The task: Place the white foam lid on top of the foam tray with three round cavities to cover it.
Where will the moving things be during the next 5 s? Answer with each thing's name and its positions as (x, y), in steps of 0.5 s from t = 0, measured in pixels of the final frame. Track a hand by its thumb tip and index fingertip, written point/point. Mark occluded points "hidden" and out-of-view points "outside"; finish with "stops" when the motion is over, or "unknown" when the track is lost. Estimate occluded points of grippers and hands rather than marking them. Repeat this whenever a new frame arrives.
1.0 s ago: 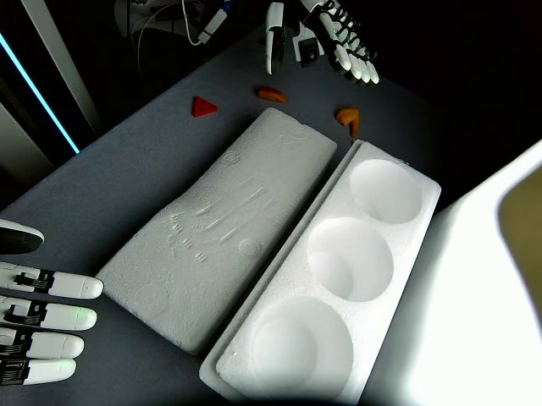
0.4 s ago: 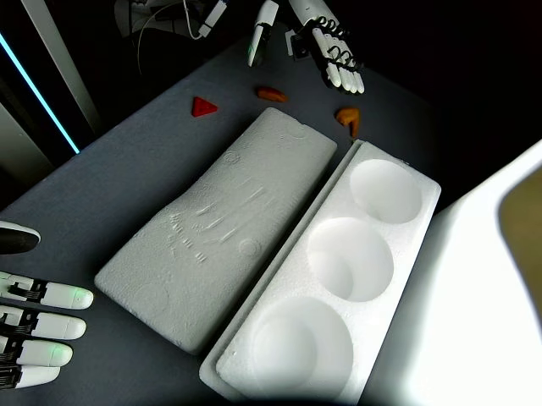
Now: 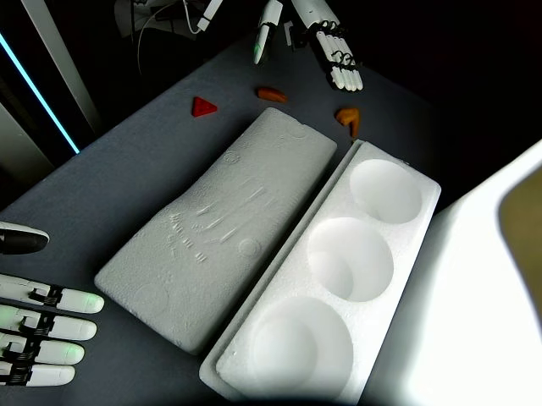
white foam lid: (219, 230) (219, 230) (219, 230) (219, 230) (219, 231) (218, 232) (219, 230) (224, 225) (229, 220) (248, 224) (290, 239)
left robot hand: (48, 239)/(103, 304) (68, 248)/(124, 316) (75, 261)/(129, 331) (88, 273)/(138, 342) (98, 274)/(150, 343) (103, 270)/(157, 343) (100, 265)/(156, 345) (87, 257)/(149, 352) (74, 248)/(142, 360) (83, 254)/(152, 371) (127, 281)/(186, 387)
right robot hand: (257, 63)/(341, 88) (249, 85)/(321, 118) (256, 98)/(325, 125) (254, 103)/(324, 129) (250, 107)/(322, 134) (249, 110)/(320, 136) (256, 105)/(328, 126) (266, 91)/(348, 101) (276, 77)/(368, 77) (291, 75)/(391, 67) (313, 91)/(420, 79)

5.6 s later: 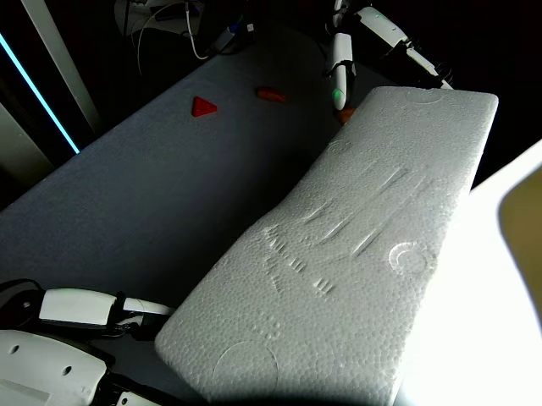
white foam lid: (340, 258) (343, 265) (352, 273) (356, 277) (353, 279) (350, 280) (350, 280) (352, 281) stops
left robot hand: (179, 315)/(227, 404) (188, 320)/(237, 404) (199, 327)/(248, 404) (204, 330)/(253, 404) (205, 328)/(253, 404) (202, 328)/(250, 404) (185, 333)/(237, 404) (162, 339)/(217, 404) (136, 326)/(194, 393) (118, 283)/(184, 344) (109, 252)/(178, 298)
right robot hand: (340, 109)/(454, 93) (340, 119)/(451, 111) (343, 128)/(448, 124) (343, 132)/(446, 129) (341, 133)/(445, 129) (338, 134)/(440, 128) (331, 136)/(419, 122) (322, 133)/(400, 116) (311, 117)/(387, 110) (290, 95)/(367, 102) (268, 84)/(344, 97)

